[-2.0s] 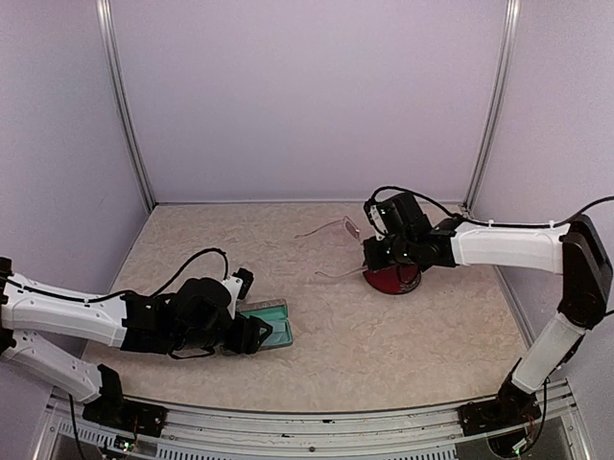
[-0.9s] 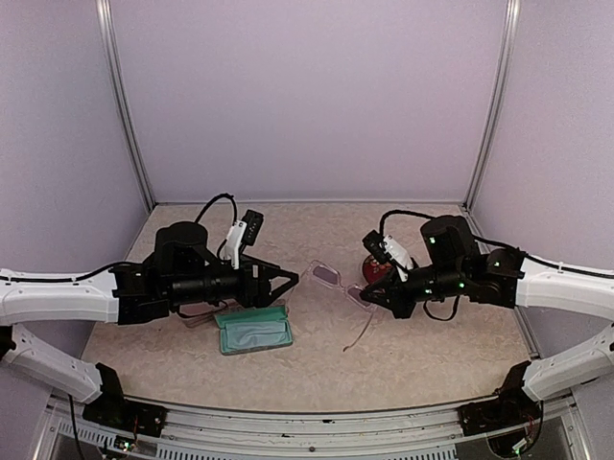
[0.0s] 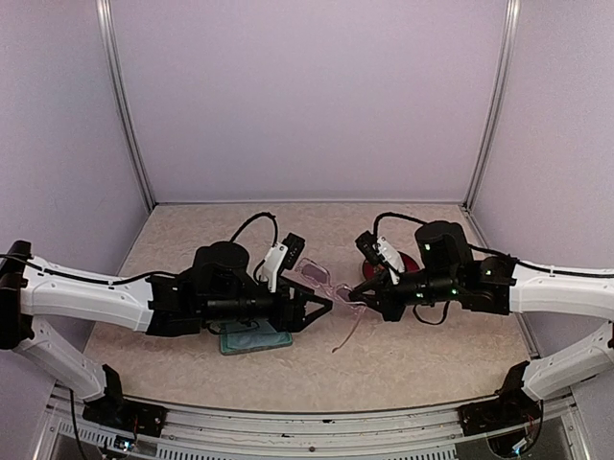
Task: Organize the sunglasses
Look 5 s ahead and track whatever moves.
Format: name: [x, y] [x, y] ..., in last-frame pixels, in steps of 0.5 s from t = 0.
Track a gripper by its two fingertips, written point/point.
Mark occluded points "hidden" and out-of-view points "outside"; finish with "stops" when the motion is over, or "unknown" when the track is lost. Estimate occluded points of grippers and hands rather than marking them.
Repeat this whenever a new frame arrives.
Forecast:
pink translucent sunglasses: [333, 289] [331, 313] [329, 332] [327, 337] [326, 342] [327, 346] [326, 350] [324, 351] [324, 342] stops
robot's left gripper: [314, 294]/[331, 305] [268, 277]/[291, 305] [292, 315]/[299, 345] [301, 330]/[302, 346] [303, 334]/[303, 342] [303, 337]/[303, 344] [302, 343]/[301, 349] [299, 344]/[299, 349] [299, 334]/[299, 339] [301, 326]/[301, 330] [300, 327]/[299, 330]
robot's right gripper: [350, 297]/[351, 296] [353, 317]/[354, 315] [347, 337]/[347, 336] [343, 341]/[343, 340] [342, 343]/[342, 342] [343, 349]/[343, 342] [349, 354]/[348, 340] [362, 336]/[363, 317] [369, 351]/[370, 326] [360, 358]/[363, 333] [361, 346]/[368, 321]

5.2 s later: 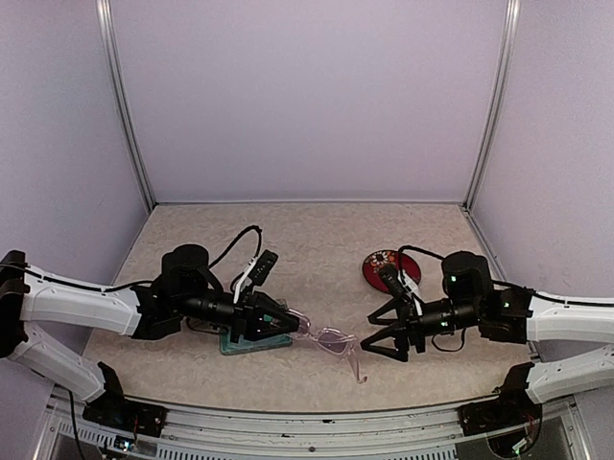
pink translucent sunglasses: [321, 336] [320, 329] [319, 331] [325, 345] [329, 352] [331, 354] [327, 368] [308, 378] [279, 398] stops
robot's left gripper: [297, 322]/[297, 325] [297, 314]/[296, 317] [299, 318]/[299, 322] [309, 338]/[309, 342] [314, 342]/[314, 345] [315, 339]/[316, 343] [312, 354]/[310, 362] [308, 360]/[305, 371] [310, 352]/[308, 362] [263, 327]/[275, 343] [245, 313]/[260, 323]
robot's right gripper: [362, 346]/[369, 321] [355, 362]/[362, 337] [343, 365]/[348, 340] [339, 361]/[343, 334] [333, 365]/[335, 339] [330, 368]/[330, 343] [329, 374]/[323, 355] [324, 383]/[313, 372] [317, 383]/[313, 371] [298, 403]/[303, 387] [299, 419]/[304, 400]

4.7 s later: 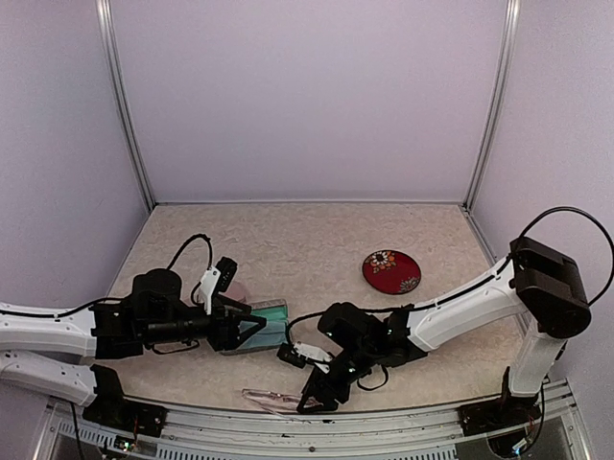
pink translucent sunglasses: [279, 401] [279, 400] [280, 397] [274, 380] [256, 347] [252, 331] [249, 321] [253, 330] [256, 335] stops
robot's left gripper: [251, 310]/[265, 322] [245, 313]/[259, 323] [236, 302]/[251, 309] [226, 295]/[242, 301] [212, 280]/[228, 284] [205, 276]/[221, 279] [208, 279]/[223, 281] [208, 280]/[224, 282] [208, 281]/[224, 283] stops
robot's right gripper: [299, 411]/[304, 395] [299, 419]/[303, 401] [298, 409]/[301, 399] [296, 386]/[297, 380] [277, 345]/[278, 339] [269, 328]/[268, 322] [269, 319]/[268, 314] [272, 326]/[271, 320] [275, 333]/[273, 325] [274, 333]/[271, 319] [274, 333]/[272, 318]

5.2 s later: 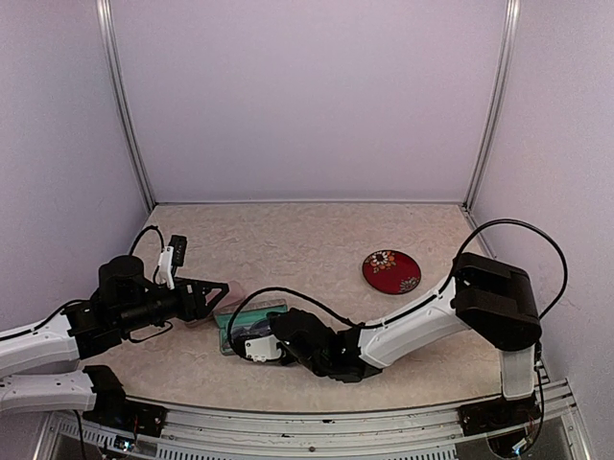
robot's left gripper: [211, 285]/[227, 287] [211, 286]/[227, 288] [211, 287]/[227, 288] [208, 308]/[224, 309] [207, 317]/[224, 316] [206, 318]/[225, 317] [206, 318]/[225, 318] [204, 319]/[224, 318] [206, 300]/[227, 299] [227, 282]/[243, 283] [247, 293]/[255, 294]
robot's right gripper: [272, 330]/[271, 314] [274, 338]/[274, 321] [273, 340]/[275, 322] [287, 331]/[295, 314] [288, 341]/[301, 322] [283, 343]/[295, 327] [282, 341]/[291, 328] [280, 343]/[292, 327] [281, 337]/[294, 323] [289, 341]/[297, 334] [290, 340]/[296, 335]

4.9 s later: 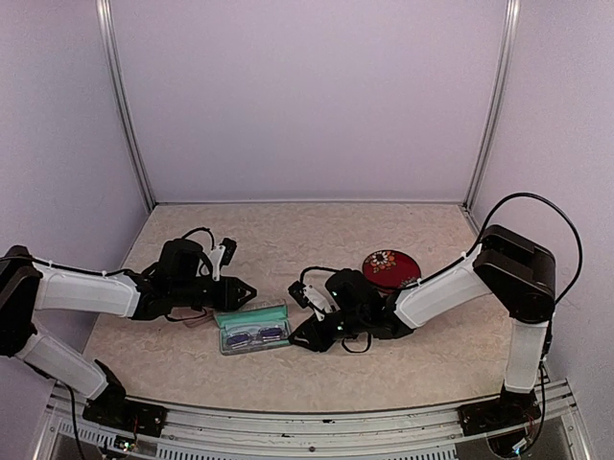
gray glasses case with teal lining: [254, 328] [254, 328] [254, 331] [253, 334] [252, 335] [251, 337] [249, 337] [249, 337] [251, 339] [252, 340] [265, 323]
robot's left gripper: [245, 291]/[255, 292] [253, 298]/[258, 299] [256, 305]/[260, 306] [256, 331]/[259, 332] [248, 333]/[255, 336] [231, 323]/[253, 331] [237, 321]/[259, 327] [240, 321]/[260, 327] [240, 330]/[263, 339] [238, 336]/[270, 352] [254, 320]/[279, 330]
robot's right gripper: [290, 340]/[296, 335] [291, 339]/[296, 336] [290, 337]/[294, 335] [290, 336]/[294, 334] [295, 340]/[300, 337] [283, 342]/[294, 334] [277, 342]/[286, 334] [282, 339]/[287, 335] [289, 342]/[300, 334] [297, 344]/[308, 335] [302, 344]/[314, 335]

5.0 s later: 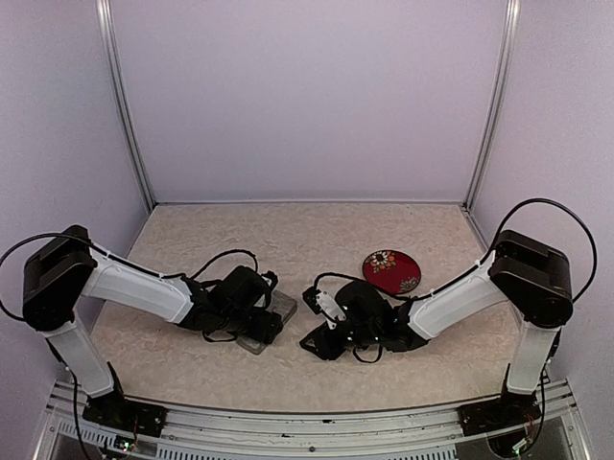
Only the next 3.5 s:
pink glasses case: hidden [212, 304] [212, 304] [216, 304] [224, 306] stops
robot's left gripper: [255, 317]/[280, 328] [232, 279]/[266, 288] [197, 287]/[227, 290] [202, 293]/[230, 293] [205, 307]/[234, 307] [188, 284]/[223, 282] [167, 249]/[200, 241] [155, 240]/[186, 237]
robot's right gripper: [302, 343]/[314, 335] [307, 344]/[319, 335] [308, 344]/[320, 336] [308, 344]/[320, 336] [308, 344]/[320, 336] [336, 309]/[362, 298] [401, 255]/[441, 252] [424, 253]/[463, 250]

